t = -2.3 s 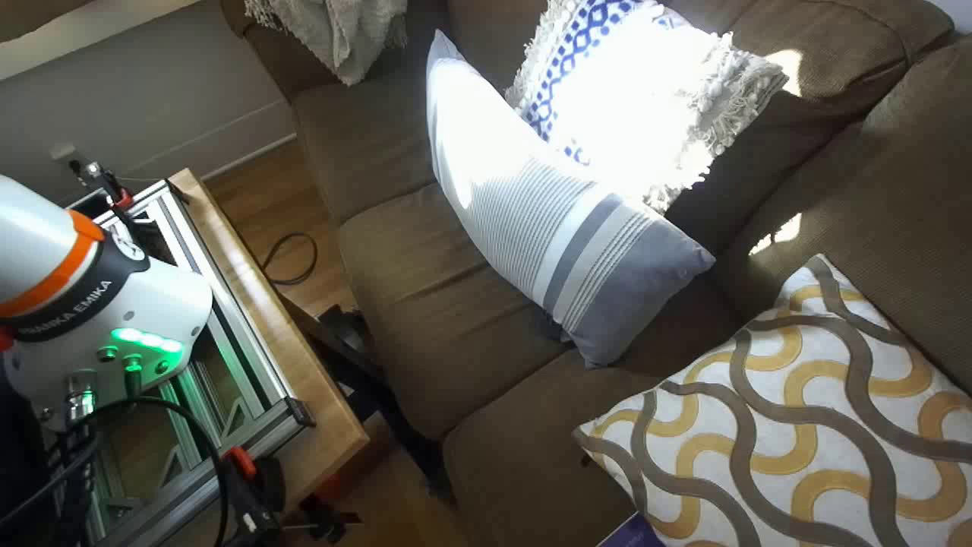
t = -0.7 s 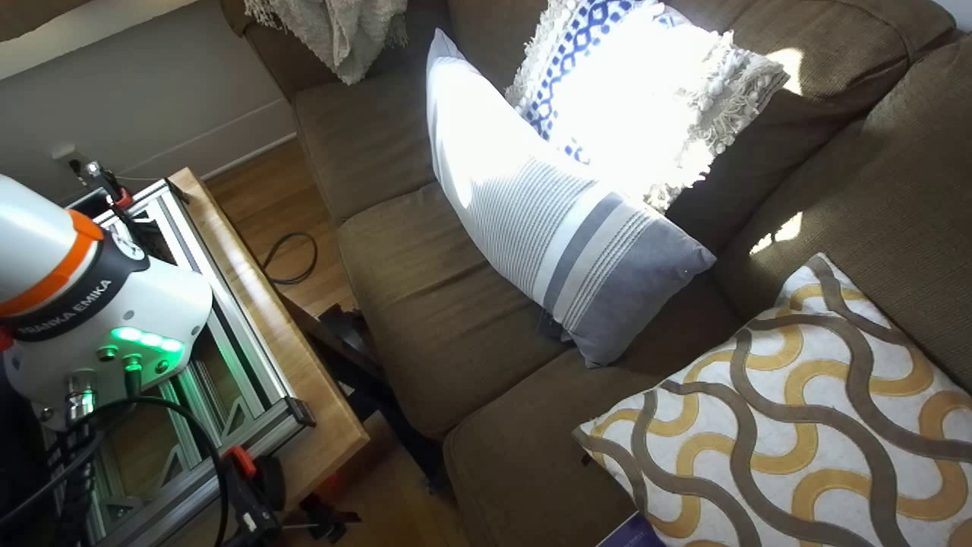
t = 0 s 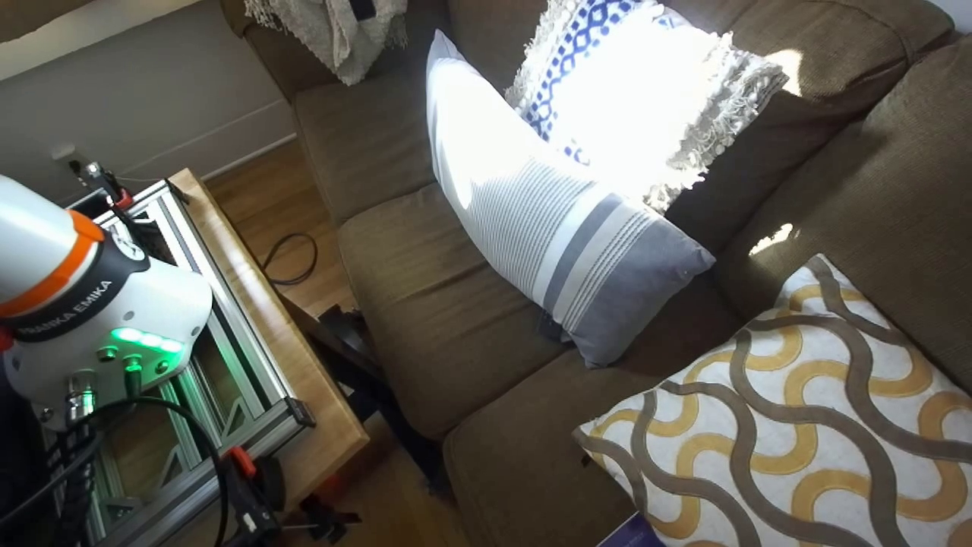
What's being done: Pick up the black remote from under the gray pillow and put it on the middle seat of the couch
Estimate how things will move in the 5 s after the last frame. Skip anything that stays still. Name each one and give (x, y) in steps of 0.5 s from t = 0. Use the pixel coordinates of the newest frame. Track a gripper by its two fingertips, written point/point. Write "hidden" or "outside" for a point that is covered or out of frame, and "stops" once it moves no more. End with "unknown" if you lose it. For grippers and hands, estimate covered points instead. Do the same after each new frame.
gripper: (369, 14)/outside (437, 107)/(405, 83) (461, 182)/(432, 148) (467, 191)/(438, 156) (485, 259)/(457, 216) (501, 282)/(478, 237) (491, 314)/(488, 263) (486, 323)/(490, 273) (480, 339)/(498, 292) (485, 363)/(514, 329) (494, 354)/(527, 327)

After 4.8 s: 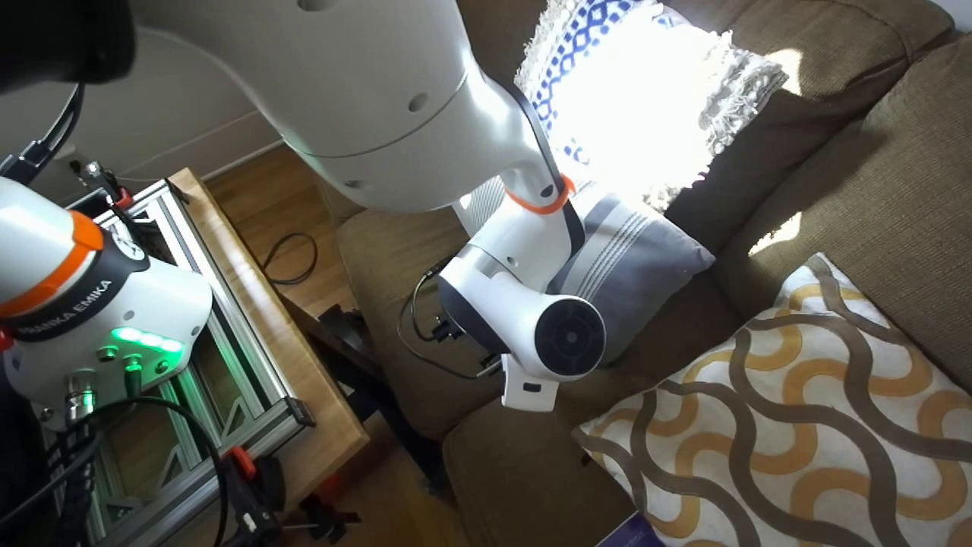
gripper: (494, 355)/(527, 328) (494, 356)/(532, 327) (498, 350)/(540, 334) (505, 340)/(550, 335) (512, 335)/(554, 333) (519, 335)/(564, 336) (523, 333)/(567, 334) (533, 327)/(565, 329) (539, 328)/(562, 329) (538, 341)/(562, 339) (536, 348)/(560, 344)

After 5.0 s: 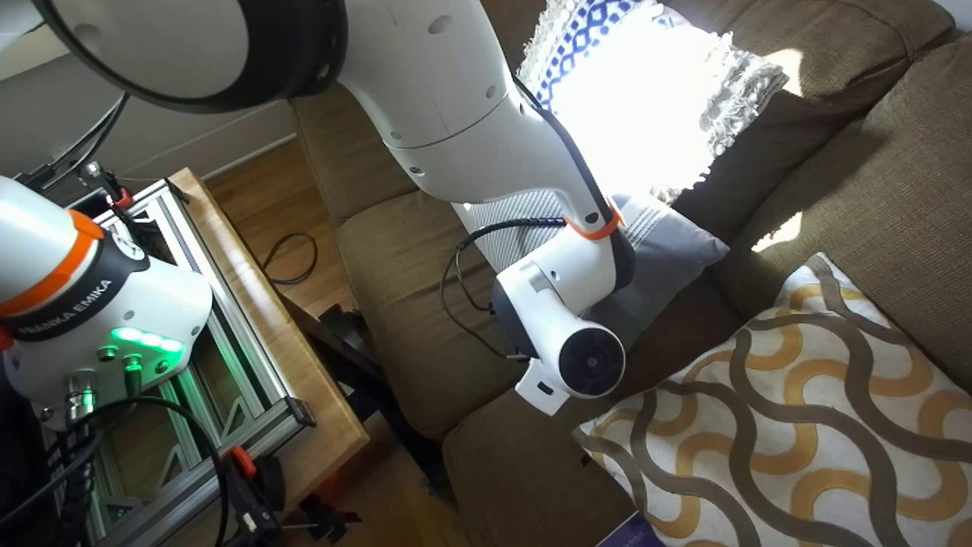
gripper: (536, 348)/(560, 344) (529, 354)/(552, 346) (521, 358)/(542, 347) (511, 359)/(530, 346) (500, 352)/(519, 338) (498, 344)/(516, 330) (497, 342)/(515, 328) (487, 345)/(517, 322) (491, 351)/(525, 320) (489, 348)/(514, 305) (476, 336)/(496, 286)

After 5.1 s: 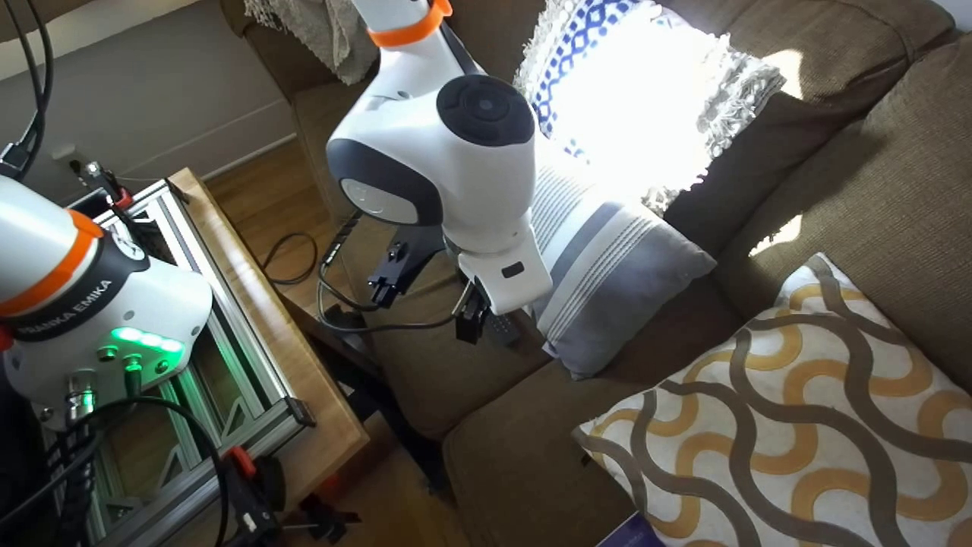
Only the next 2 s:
gripper: (475, 331)/(493, 279) (483, 314)/(493, 259) (494, 307)/(495, 248) (501, 302)/(494, 244) (497, 291)/(485, 232)

